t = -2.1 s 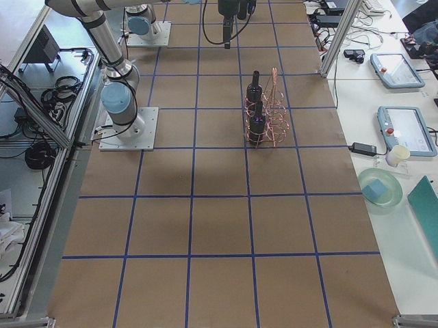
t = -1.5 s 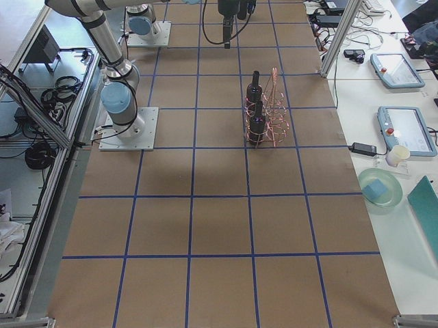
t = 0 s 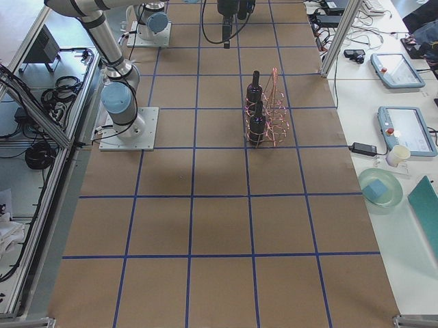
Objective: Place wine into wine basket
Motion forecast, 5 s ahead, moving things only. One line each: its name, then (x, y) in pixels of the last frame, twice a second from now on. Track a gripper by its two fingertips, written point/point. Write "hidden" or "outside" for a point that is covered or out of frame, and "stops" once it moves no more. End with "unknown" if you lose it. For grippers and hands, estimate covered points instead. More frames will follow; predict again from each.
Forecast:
dark wine bottle: (242, 3) (242, 3) (242, 3) (242, 3) (242, 3) (242, 3) (242, 3) (242, 3) (241, 3) (240, 7) (238, 17)

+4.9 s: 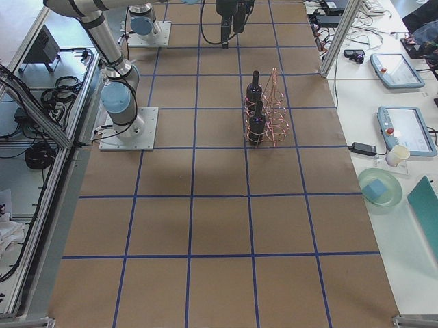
dark wine bottle: (239, 15) (234, 23) (223, 30) (213, 38) (209, 44) (210, 46) (211, 47) (211, 48) (210, 49) stops
robot's left gripper: outside (234, 4)/(236, 7) (220, 13)/(222, 16) (213, 20)/(215, 23) (211, 27)/(212, 31) (211, 28)/(213, 31) (213, 29)/(215, 32) (212, 30)/(214, 34) stops

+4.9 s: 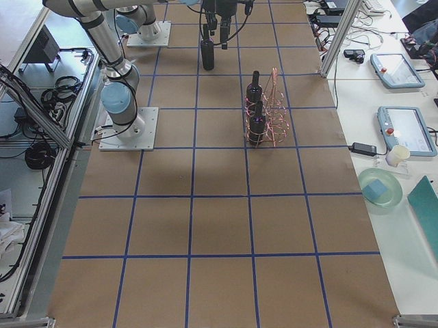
dark wine bottle: (207, 50) (207, 50) (207, 50) (207, 50) (207, 50) (207, 50) (207, 50) (208, 50) (211, 48) (218, 50) (226, 62)
robot's left gripper: (210, 32)/(212, 36) (213, 21)/(219, 30) outside/(226, 4) outside outside outside outside outside outside outside outside
robot's right gripper: (227, 36)/(224, 49) (227, 36)/(224, 49) (228, 33)/(224, 47) (225, 26)/(219, 39) (223, 21)/(217, 32) (213, 23)/(209, 32) (208, 28)/(205, 37) (207, 32)/(206, 37) (209, 31)/(208, 35) (216, 29)/(215, 33) (221, 48)/(220, 52)

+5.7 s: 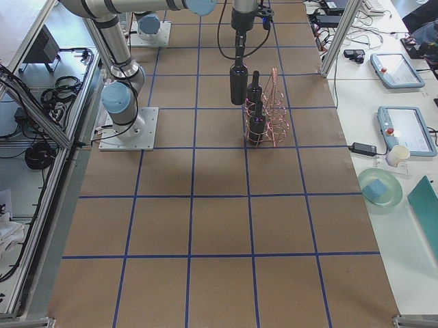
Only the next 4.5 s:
dark wine bottle: (239, 80) (249, 85) (254, 90) (258, 95) (258, 98) (257, 101) (256, 103) (256, 108) (255, 111) (255, 111)
robot's right gripper: (239, 58)/(238, 63) (255, 66)/(255, 71) (258, 71)/(259, 77) (258, 74)/(259, 80) (257, 80)/(258, 85) (256, 84)/(257, 90) (255, 82)/(257, 89) (246, 52)/(249, 66) (224, 38)/(226, 53) (234, 32)/(236, 46)

